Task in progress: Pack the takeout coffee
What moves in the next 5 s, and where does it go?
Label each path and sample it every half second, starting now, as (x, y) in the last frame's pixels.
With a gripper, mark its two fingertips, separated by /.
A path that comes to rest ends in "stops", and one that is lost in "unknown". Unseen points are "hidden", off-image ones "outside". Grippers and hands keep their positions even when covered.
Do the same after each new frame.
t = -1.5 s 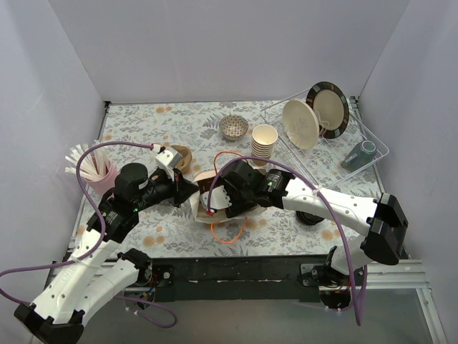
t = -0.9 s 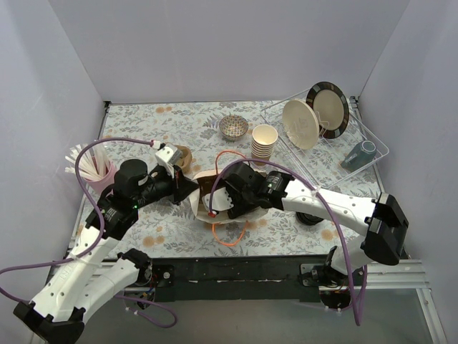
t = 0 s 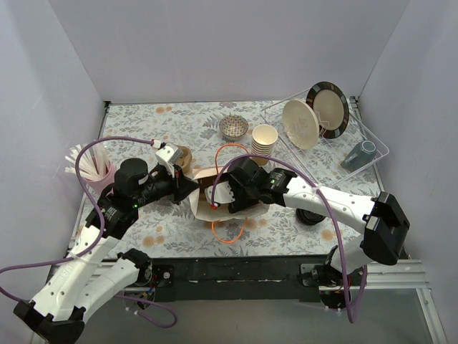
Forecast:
paper bag with orange handles: (230, 193) (230, 192) (229, 190) (229, 189) (229, 188) (230, 187) (230, 186) (230, 186) (230, 185) (231, 184) (232, 182)
robot's right gripper: (242, 195)/(237, 176) (243, 195)/(238, 175) (242, 190)/(238, 170) (241, 188)/(237, 169) (238, 187)/(233, 168) (236, 184)/(232, 165) (235, 185)/(232, 166) (236, 184)/(234, 166) (239, 185)/(237, 166) (238, 184)/(236, 165) (236, 181)/(235, 162)

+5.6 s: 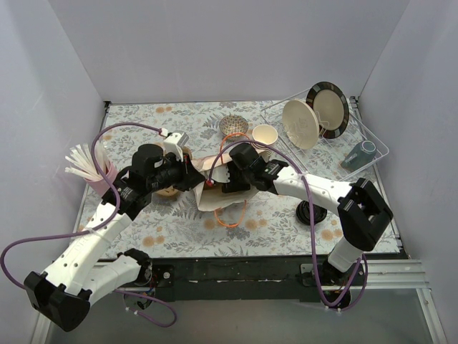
paper bag with orange handles: (232, 181) (235, 179) (238, 178) (240, 178) (240, 177) (239, 177) (239, 176) (238, 173) stops
robot's left gripper: (204, 177)/(205, 178) (206, 173)/(207, 174) (208, 170)/(209, 170) (211, 167)/(212, 167) (212, 168)/(213, 168) (212, 166)/(213, 166) (207, 161)/(211, 160) (205, 151)/(215, 150) (201, 142)/(215, 142) (195, 132)/(210, 131) (183, 132)/(207, 132)
robot's right gripper: (236, 180)/(235, 161) (242, 183)/(242, 162) (247, 187)/(245, 163) (246, 189)/(244, 165) (244, 189)/(244, 164) (240, 182)/(243, 156) (234, 174)/(240, 147) (234, 168)/(243, 142) (233, 160)/(246, 136) (235, 146)/(253, 123) (236, 128)/(258, 108)

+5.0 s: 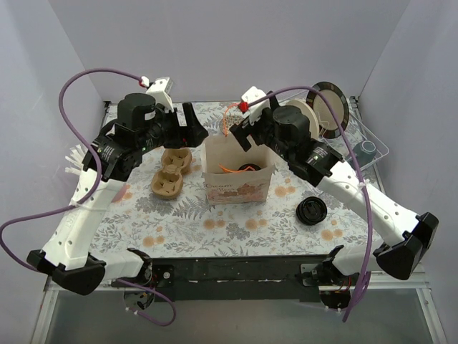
robot's left gripper: (183, 132)/(207, 132) (144, 128)/(175, 119) (94, 158)/(123, 142) (79, 148)/(102, 133) (83, 144)/(105, 129) (84, 147)/(102, 133) (89, 151)/(101, 141) (83, 149)/(94, 140) (84, 151)/(94, 142) (89, 150)/(91, 148) (77, 136)/(78, 135)
robot's right gripper: (236, 128)/(258, 108) (248, 120)/(268, 110) (274, 168)/(283, 161) (284, 187)/(293, 178) (284, 185)/(299, 172) (284, 181)/(302, 168) (285, 181)/(304, 167) (285, 181)/(304, 167) (284, 182)/(302, 168) (284, 182)/(302, 168) (285, 174)/(304, 160)

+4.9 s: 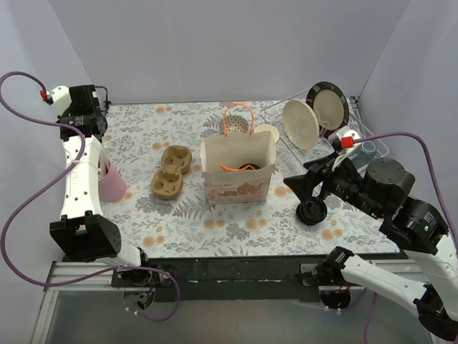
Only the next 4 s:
white wrapped straw: hidden (87, 94) (126, 112) (186, 140) (188, 140) (215, 177) hidden hidden hidden
robot's left gripper: (78, 138)/(80, 137) (71, 118)/(72, 117) (132, 83)/(133, 83) (157, 128)/(158, 128) (160, 125)/(161, 124) (187, 133)/(190, 132) (177, 120)/(195, 116) (162, 132)/(180, 142) (158, 144)/(176, 154)
robot's right gripper: (284, 177)/(302, 163) (292, 171)/(316, 155) (300, 156)/(327, 143) (302, 153)/(330, 139) (302, 155)/(329, 142) (306, 155)/(334, 142) (299, 154)/(327, 141) (280, 140)/(308, 135) (276, 148)/(300, 145)

